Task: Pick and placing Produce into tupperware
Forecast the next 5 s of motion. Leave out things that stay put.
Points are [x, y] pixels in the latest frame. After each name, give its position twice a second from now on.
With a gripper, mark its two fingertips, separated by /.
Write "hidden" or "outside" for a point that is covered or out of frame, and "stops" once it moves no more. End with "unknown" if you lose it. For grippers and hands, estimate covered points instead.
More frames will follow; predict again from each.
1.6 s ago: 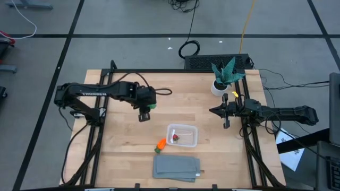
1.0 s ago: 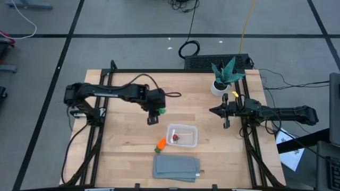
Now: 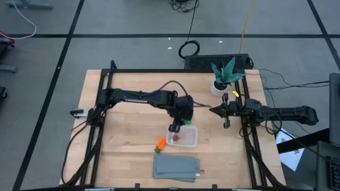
green toy cucumber: [185, 120] [186, 126] [186, 132] [186, 133] [186, 134] [187, 134] [187, 134] stops
robot's left gripper: [186, 120]/[185, 124] [186, 128]/[184, 132] [188, 132]/[186, 136] [189, 132]/[187, 136] [188, 133]/[185, 137] [188, 133]/[185, 137] [189, 133]/[187, 137] [189, 134]/[187, 138] [189, 134]/[187, 138] [189, 135]/[186, 140] [189, 131]/[185, 137]

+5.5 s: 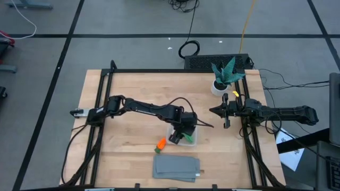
robot's left gripper: [188, 130]/[184, 136] [181, 122]/[181, 123] [166, 102]/[166, 102] [156, 98]/[156, 98] [161, 112]/[161, 112] [144, 105]/[144, 105] [140, 111]/[140, 111] [140, 114]/[140, 114] [140, 114]/[140, 114] [146, 121]/[146, 121] [158, 130]/[158, 130]

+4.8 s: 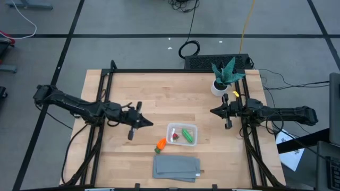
robot's left gripper: [154, 125]/[153, 125] [160, 133]/[160, 134] [161, 133]/[161, 133] [161, 132]/[161, 137] [164, 130]/[165, 139] [169, 141]/[169, 150] [162, 132]/[166, 138] [159, 137]/[163, 144] [158, 138]/[163, 144] [159, 140]/[164, 146] [159, 141]/[163, 148]

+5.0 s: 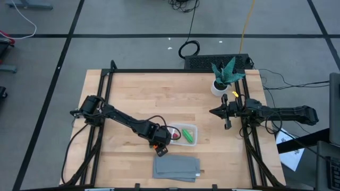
orange toy carrot: [158, 145] [157, 144] [156, 142] [157, 136] [158, 132] [158, 129] [159, 124] [152, 114] [148, 108] [155, 108] [165, 112]
robot's left gripper: [159, 141]/[163, 148] [160, 142]/[161, 147] [160, 141]/[161, 145] [161, 136]/[162, 141] [162, 131]/[162, 136] [163, 127]/[163, 133] [164, 124]/[163, 130] [160, 112]/[159, 118] [152, 105]/[151, 111] [160, 105]/[159, 111] [171, 110]/[170, 115]

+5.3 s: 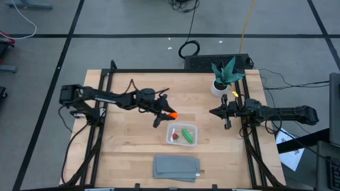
orange toy carrot: [171, 115] [180, 120] [180, 125] [179, 128] [178, 130] [178, 130] [178, 130] [178, 130] [178, 131] [179, 132] [179, 134]
robot's left gripper: [176, 114]/[175, 119] [184, 120]/[183, 124] [184, 126]/[183, 131] [183, 128]/[182, 133] [183, 129]/[181, 134] [182, 129]/[181, 134] [181, 130]/[180, 135] [181, 130]/[180, 135] [181, 131]/[180, 136] [182, 132]/[181, 136] [183, 133]/[181, 140]

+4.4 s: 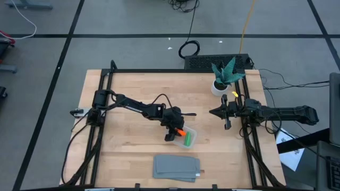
green toy cucumber: [188, 139] [187, 141] [185, 143] [185, 144] [185, 144] [185, 144] [185, 144] [186, 144] [186, 145] [186, 145] [188, 148]
orange toy carrot: [179, 131] [179, 133] [177, 136] [176, 137] [175, 136] [175, 135] [175, 135] [175, 135] [175, 136] [175, 137] [175, 141]
clear plastic tupperware: [181, 135] [180, 137] [179, 138] [178, 138] [178, 138] [178, 138] [178, 138] [178, 138] [178, 139] [179, 140] [179, 143]
red toy strawberry: hidden hidden hidden hidden hidden hidden [169, 134] [169, 135] [169, 136] [169, 137] [169, 142]
robot's left gripper: [182, 132]/[181, 136] [183, 132]/[181, 140] [183, 133]/[181, 140] [186, 129]/[183, 138] [181, 110]/[181, 113] [177, 110]/[177, 110] [179, 119]/[179, 119] [179, 116]/[179, 116] [178, 117]/[178, 117] [177, 123]/[177, 123] [177, 126]/[177, 126]
robot's right gripper: [209, 112]/[209, 112] [209, 112]/[209, 112] [209, 112]/[209, 112] [209, 112]/[209, 112] [208, 114]/[208, 114] [207, 121]/[207, 121] [204, 126]/[204, 126] stops

